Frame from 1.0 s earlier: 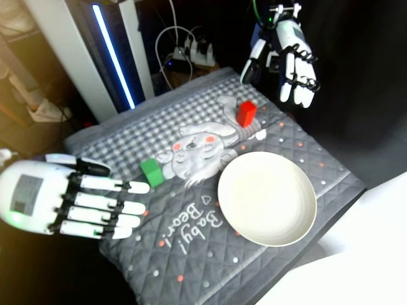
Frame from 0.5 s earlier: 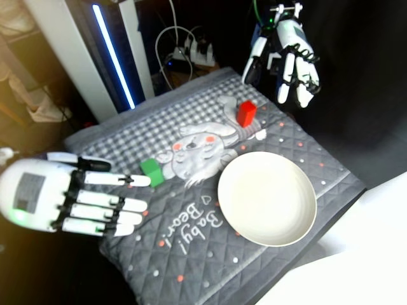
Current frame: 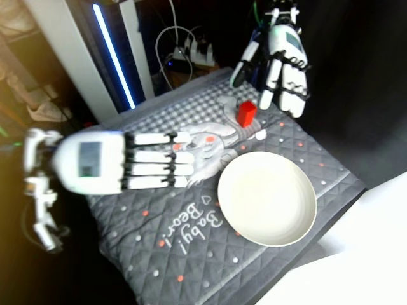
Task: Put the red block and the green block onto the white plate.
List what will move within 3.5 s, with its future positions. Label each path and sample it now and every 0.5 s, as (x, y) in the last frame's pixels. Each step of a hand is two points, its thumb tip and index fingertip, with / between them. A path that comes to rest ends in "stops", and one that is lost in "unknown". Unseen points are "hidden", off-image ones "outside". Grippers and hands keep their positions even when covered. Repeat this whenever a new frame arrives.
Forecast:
red block: (247, 113) (247, 113) (246, 112) (246, 111) (253, 119) (261, 132) (271, 154) (280, 177)
green block: (152, 172) (152, 172) (152, 172) (153, 170) (161, 176) (178, 182) (209, 188) (240, 195)
left robot hand: (145, 142)/(191, 137) (140, 155)/(186, 159) (142, 161)/(177, 170) (148, 161)/(173, 174) (156, 167)/(184, 181) (173, 166)/(205, 179) (201, 157)/(239, 163) (229, 147)/(274, 146)
right robot hand: (233, 86)/(263, 108) (223, 93)/(246, 123) (232, 101)/(247, 128) (234, 109)/(242, 124) (238, 115)/(242, 125) (240, 117)/(250, 130) (242, 114)/(272, 138) (243, 111)/(294, 147)

